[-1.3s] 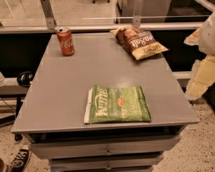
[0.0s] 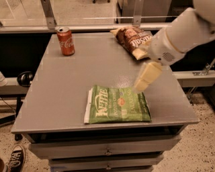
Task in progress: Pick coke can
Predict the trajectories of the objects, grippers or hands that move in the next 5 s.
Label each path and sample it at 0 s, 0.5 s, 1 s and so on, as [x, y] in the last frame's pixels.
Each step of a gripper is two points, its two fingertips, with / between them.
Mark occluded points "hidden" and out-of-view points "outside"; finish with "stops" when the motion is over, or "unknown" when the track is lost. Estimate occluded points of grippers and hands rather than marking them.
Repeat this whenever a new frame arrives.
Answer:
robot gripper: [135, 90]/[140, 47] [118, 77]/[126, 39] [101, 64]/[111, 31] [95, 59]/[110, 28] [89, 54]/[108, 26] [79, 44]/[100, 18] [69, 37]/[88, 12] [63, 39]/[80, 15] [59, 45]/[75, 23] [57, 49]/[72, 29] [55, 47]/[69, 29]

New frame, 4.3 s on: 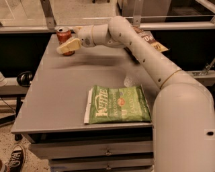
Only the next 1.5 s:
robot gripper: [58, 50]/[73, 29] [56, 48]/[70, 29] [57, 46]/[67, 31] [59, 45]/[66, 35]

